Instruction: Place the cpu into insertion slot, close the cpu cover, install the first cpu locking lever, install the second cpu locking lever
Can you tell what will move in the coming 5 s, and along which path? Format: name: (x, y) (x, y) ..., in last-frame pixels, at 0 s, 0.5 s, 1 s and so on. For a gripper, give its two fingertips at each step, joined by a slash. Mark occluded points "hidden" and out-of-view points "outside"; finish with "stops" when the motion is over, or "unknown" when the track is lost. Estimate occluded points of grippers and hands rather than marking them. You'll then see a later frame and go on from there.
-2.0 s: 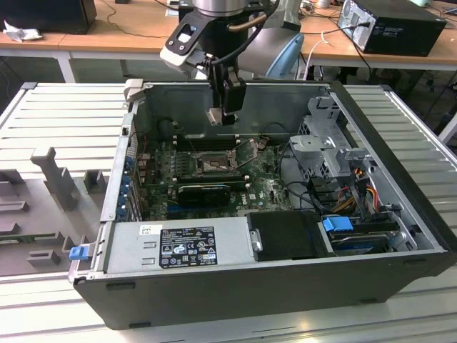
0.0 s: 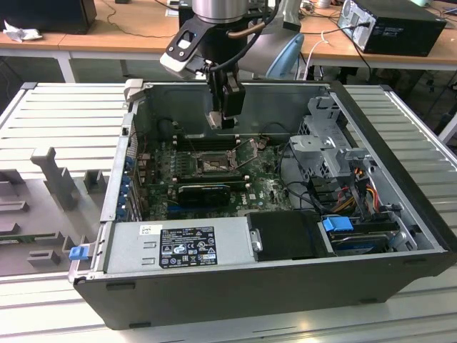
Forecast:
silver CPU chip: (221, 120) (221, 121) (221, 123) (221, 124) (221, 125) (221, 126) (221, 126) (221, 127) (221, 128) (220, 133) (220, 138)
gripper: (226, 128)/(219, 113) (226, 129)/(219, 114) (226, 130)/(219, 115) (226, 132)/(220, 118) (225, 133)/(220, 119) (225, 134)/(220, 119) (225, 135)/(220, 120) (225, 136)/(220, 121) (225, 136)/(220, 122) (225, 138)/(220, 123) (224, 146)/(220, 131)

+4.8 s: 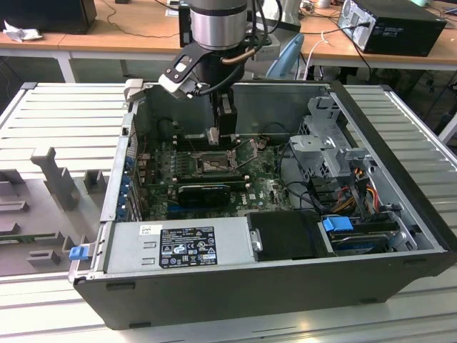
silver CPU chip: (220, 136) (219, 140) (219, 143) (219, 146) (218, 149) (218, 152) (217, 154) (216, 156) (215, 158) stops
gripper: (224, 142)/(221, 127) (224, 148)/(220, 133) (223, 152)/(220, 137) (223, 155)/(220, 140) (222, 158)/(219, 144) (222, 161)/(219, 147) (221, 164)/(218, 149) (219, 165)/(217, 150) (217, 166)/(215, 152) stops

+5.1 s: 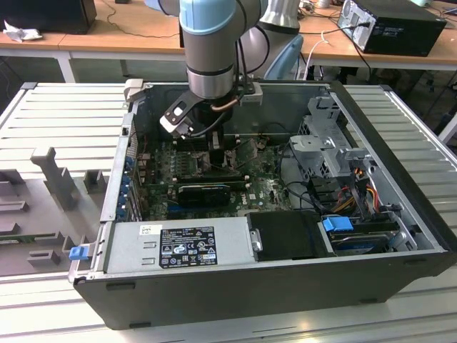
gripper: (217, 170)/(215, 155) (216, 171)/(215, 157) (216, 171)/(215, 157) (216, 172)/(215, 155) (216, 171)/(215, 155) (216, 167)/(215, 155) (216, 162)/(216, 158) (216, 157)/(216, 157) (216, 154)/(216, 154) (217, 153)/(217, 153) (220, 153)/(220, 153)

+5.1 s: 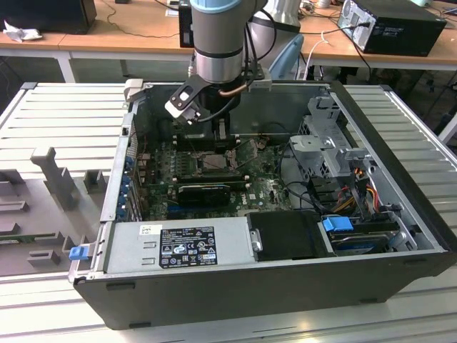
gripper: (220, 153)/(220, 153) (221, 151)/(221, 151) (221, 148)/(221, 148) (221, 146)/(221, 146) (221, 145)/(221, 145) (221, 145)/(221, 144) (221, 144)/(221, 144) stops

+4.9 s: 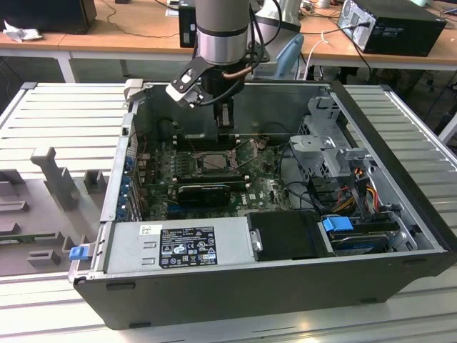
gripper: (223, 142)/(223, 141) (224, 139)/(224, 139) (226, 139)/(226, 139) (227, 139)/(227, 139) (229, 139)/(229, 139) (230, 139)/(230, 138) (231, 139)/(231, 138) (232, 138)/(232, 138) (234, 138)/(234, 138) (238, 138)/(238, 138) (242, 138)/(242, 138)

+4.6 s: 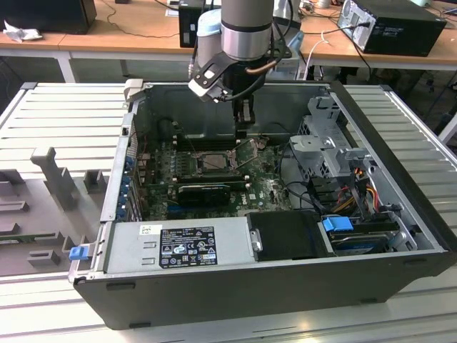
gripper: (240, 138)/(239, 138) (243, 138)/(243, 138) (245, 138)/(245, 138) (250, 139)/(250, 139) (258, 142)/(258, 142) (262, 144)/(262, 144) (266, 145)/(266, 145) (265, 149)/(265, 148) (261, 149)/(261, 149) stops

